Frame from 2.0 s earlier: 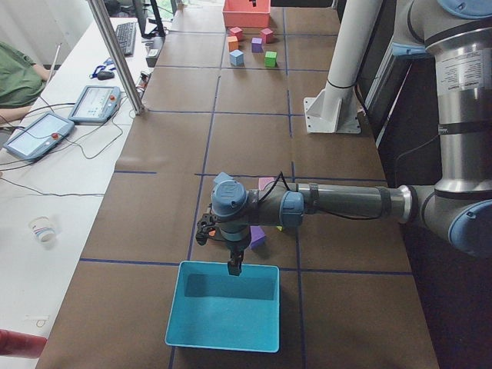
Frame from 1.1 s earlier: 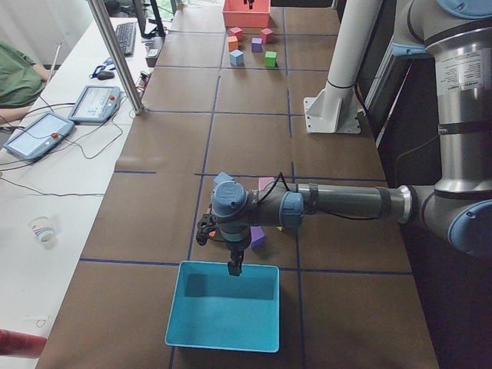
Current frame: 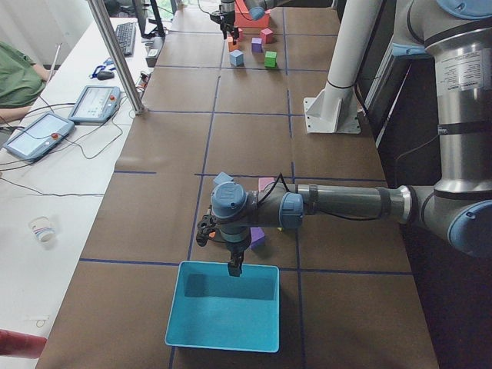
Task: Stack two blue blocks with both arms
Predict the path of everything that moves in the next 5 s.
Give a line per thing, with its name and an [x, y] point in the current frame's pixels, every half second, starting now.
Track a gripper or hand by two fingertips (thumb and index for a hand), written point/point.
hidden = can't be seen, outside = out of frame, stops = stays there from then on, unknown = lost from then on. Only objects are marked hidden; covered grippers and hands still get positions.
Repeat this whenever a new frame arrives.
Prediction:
light blue block: [236, 58] [236, 58] [236, 58] [236, 58] [233, 74] [231, 90] [228, 106] stops
robot's left gripper: [239, 272]/[245, 246] [240, 273]/[245, 246] [240, 273]/[246, 246] [240, 273]/[245, 246] [239, 272]/[245, 246] [239, 272]/[245, 245] [239, 272]/[245, 245] [239, 271]/[245, 245] [238, 271]/[244, 244] [235, 268]/[241, 242] [215, 252]/[225, 227]
robot's right gripper: [234, 47]/[226, 42] [238, 55]/[230, 50] [241, 58]/[233, 53] [240, 60]/[235, 57] [235, 67]/[233, 64] [231, 89]/[232, 84] [229, 109]/[231, 103] [229, 113]/[232, 104] [223, 99]/[225, 89] [220, 60]/[220, 52] [232, 24]/[226, 18]

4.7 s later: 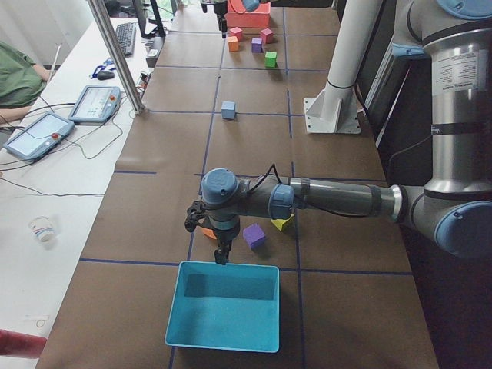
light blue block: hidden hidden hidden [224, 184] [224, 184] [224, 184] [222, 175] [219, 164] [217, 140] [216, 106] [220, 104]
robot's left gripper: [227, 262]/[235, 236] [208, 242]/[219, 218] [206, 221]/[220, 199] [216, 199]/[229, 182] [222, 188]/[233, 173] [222, 191]/[233, 176] [223, 192]/[232, 179] [222, 180]/[228, 172] [215, 143]/[220, 135] [218, 110]/[221, 103] [226, 104]/[228, 97]
robot's right gripper: [223, 41]/[220, 34] [242, 12]/[236, 7] [256, 1]/outside stops

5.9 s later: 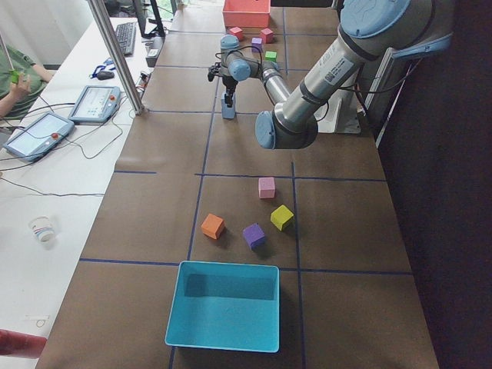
human hand: [21, 75]/[28, 75] [24, 67]/[32, 67] [28, 59]/[35, 59] [30, 55]/[37, 55] outside outside outside outside outside outside outside
robot's left gripper: [230, 108]/[232, 100] [228, 105]/[232, 93] [221, 107]/[225, 93] [205, 153]/[217, 139] [193, 224]/[208, 203] [211, 278]/[222, 251] [222, 291]/[231, 263] stops

